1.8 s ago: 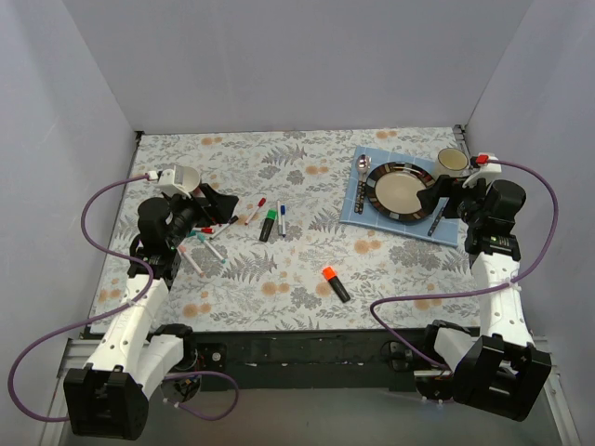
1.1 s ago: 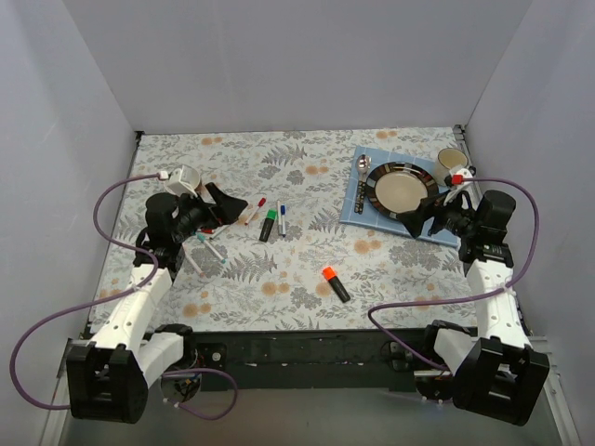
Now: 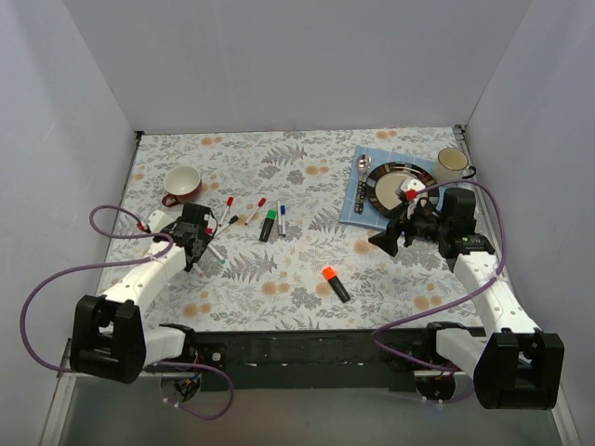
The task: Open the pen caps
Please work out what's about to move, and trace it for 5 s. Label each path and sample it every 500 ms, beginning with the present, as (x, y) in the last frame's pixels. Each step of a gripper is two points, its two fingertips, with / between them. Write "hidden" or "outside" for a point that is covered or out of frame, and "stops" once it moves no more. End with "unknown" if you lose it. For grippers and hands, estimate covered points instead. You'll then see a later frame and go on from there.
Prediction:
white pen with pink tip: (192, 262) (192, 262) (192, 262) (195, 261) (217, 260) (270, 264) (303, 266) hidden hidden (334, 246) hidden
robot's left gripper: (186, 259)/(197, 243) (177, 262)/(185, 250) (179, 251)/(184, 244) (180, 251)/(183, 248) (183, 245)/(186, 242) (241, 235)/(244, 232) (312, 240)/(315, 239) (322, 234)/(325, 232) (314, 234)/(325, 226) (311, 234)/(323, 226) (319, 236)/(327, 232)
robot's right gripper: (369, 237)/(383, 215) (369, 237)/(384, 216) (369, 237)/(384, 216) (368, 238)/(383, 216) (367, 239)/(381, 217) (345, 256)/(351, 233) (321, 257)/(330, 245) (319, 256)/(327, 251) (322, 254)/(322, 254) stops

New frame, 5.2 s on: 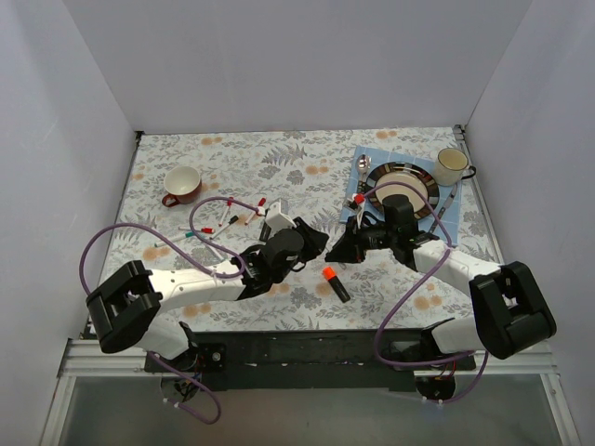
white pen with pink tip: hidden hidden hidden (330, 247) (328, 240) (331, 247) (345, 242) (353, 237) (354, 234) (354, 233) (363, 231)
robot's left gripper: (322, 236)/(327, 234) (320, 236)/(327, 233) (319, 235)/(325, 232) (320, 231)/(323, 230) (312, 213)/(315, 212) (261, 172)/(264, 169) (247, 158)/(250, 155) (249, 159)/(252, 157) (246, 160)/(249, 158) (237, 168)/(243, 164) (230, 169)/(246, 159)
robot's right gripper: (325, 256)/(325, 256) (325, 257)/(325, 256) (325, 257)/(325, 256) (324, 256)/(324, 255) (319, 237)/(319, 236) (325, 253)/(326, 252) (340, 244)/(340, 243) (346, 239)/(347, 238) (347, 237)/(348, 236) stops

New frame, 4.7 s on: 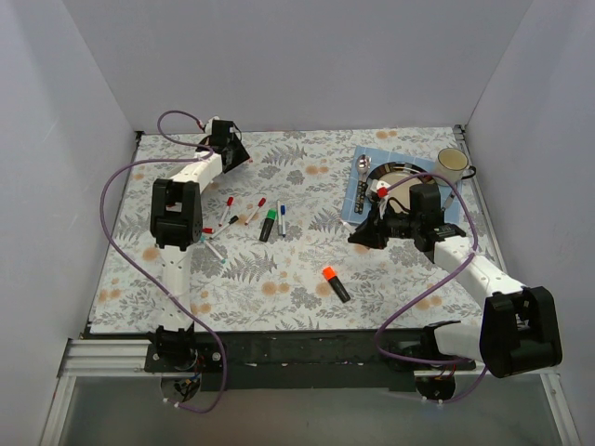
white pen with pink tip: (354, 233) (371, 230) (383, 242) (386, 253) stops
green highlighter with black body: (268, 226) (268, 226) (268, 226) (268, 226) (268, 226) (268, 226) (268, 226) (268, 226) (276, 230) (307, 246) (329, 251)
robot's left gripper: (233, 165)/(244, 159) (227, 161)/(248, 148) (213, 203)/(241, 196) (209, 205)/(238, 200) (228, 219)/(252, 216) (261, 213)/(279, 214) (261, 213)/(274, 215) (266, 216)/(275, 217) (262, 213)/(270, 213) (308, 240)/(313, 238) (323, 229)/(329, 226)
robot's right gripper: (348, 236)/(349, 235) (361, 231)/(362, 229) (385, 246)/(386, 245) (385, 255)/(391, 248) (373, 240)/(379, 231) (369, 243)/(374, 233) (369, 242)/(374, 233) (369, 242)/(374, 233) (356, 252)/(360, 240) (321, 257)/(328, 243) (321, 255)/(326, 247)

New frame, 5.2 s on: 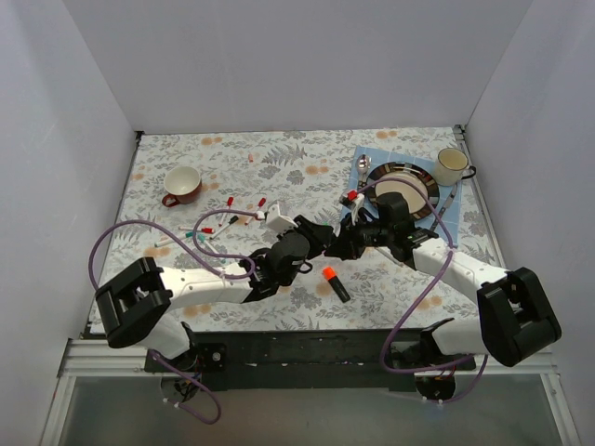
green highlighter with black body: (333, 247) (336, 255) (333, 260) (333, 260) (333, 260) (336, 258) (338, 258) (338, 254) (337, 252) (338, 257) (344, 248)
robot's left gripper: (324, 230)/(330, 227) (305, 241)/(324, 234) (294, 250)/(304, 255) (308, 263)/(320, 267) (318, 267)/(331, 271) (320, 249)/(330, 259) (333, 245)/(341, 252) (338, 247)/(340, 248) (327, 233)/(329, 235) (283, 166)/(285, 168) (256, 154)/(258, 152)
robot's right gripper: (325, 251)/(325, 251) (322, 264)/(323, 262) (324, 275)/(324, 273) (325, 276)/(324, 274) (325, 277)/(324, 275) (327, 275)/(326, 273) (328, 276)/(327, 275) (328, 276)/(327, 274) (320, 264)/(319, 262) (326, 271)/(325, 269) (334, 257)/(334, 255)

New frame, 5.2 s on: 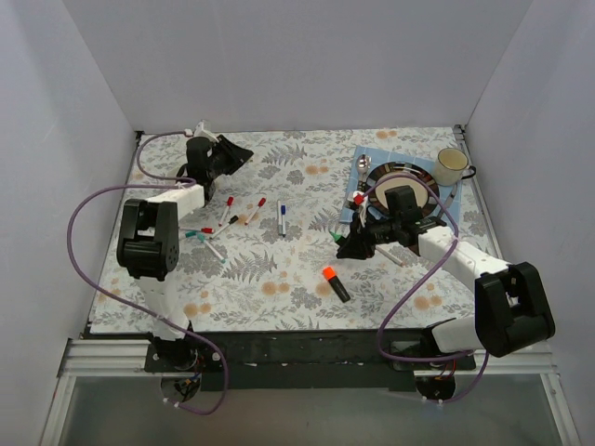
green highlighter with black body: (347, 244) (349, 241) (354, 239) (369, 237) (382, 241) (383, 248) (384, 253) (384, 253) hidden hidden hidden
robot's left gripper: (250, 155)/(252, 153) (248, 165)/(251, 163) (242, 165)/(250, 159) (227, 155)/(247, 145) (222, 202)/(245, 195) (228, 221)/(249, 212) (244, 233)/(263, 226) (250, 245)/(269, 236) (250, 251)/(270, 242) stops
robot's right gripper: (336, 254)/(337, 251) (339, 250)/(340, 248) (342, 248)/(343, 246) (369, 242)/(371, 240) (381, 254)/(383, 251) (381, 256)/(386, 251) (379, 251)/(388, 240) (356, 268)/(362, 251) (351, 295)/(355, 276) (354, 299)/(357, 279) (353, 301)/(357, 282)

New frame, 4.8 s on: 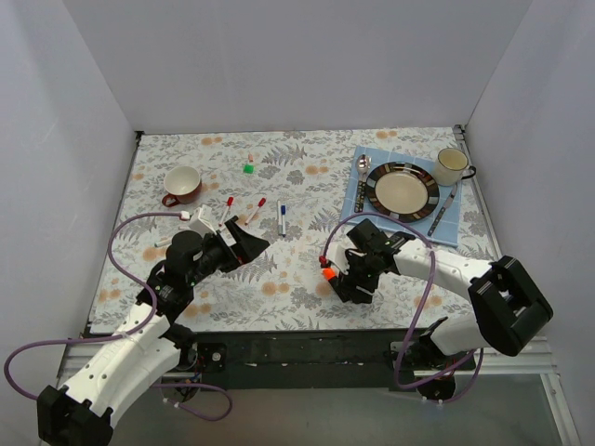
black highlighter with orange cap: (336, 284) (336, 284) (336, 284) (334, 279) (332, 278) (321, 279) (324, 273) (325, 271) (327, 269) (330, 264) (332, 261)
robot's left gripper: (248, 252)/(268, 242) (248, 252)/(268, 242) (248, 254)/(268, 243) (256, 272)/(268, 252) (267, 273)/(277, 255) (286, 272)/(296, 258) (308, 264)/(317, 254) (316, 255)/(319, 252) (318, 252)/(321, 249) (324, 246)/(326, 245) (327, 243)/(329, 242)
robot's right gripper: (354, 302)/(357, 282) (348, 301)/(352, 282) (335, 293)/(340, 278) (338, 279)/(342, 270) (335, 280)/(337, 273) (323, 284)/(324, 277) (325, 277)/(327, 272) (324, 275)/(326, 271) (324, 274)/(328, 268) (324, 276)/(326, 266) (324, 274)/(324, 271)

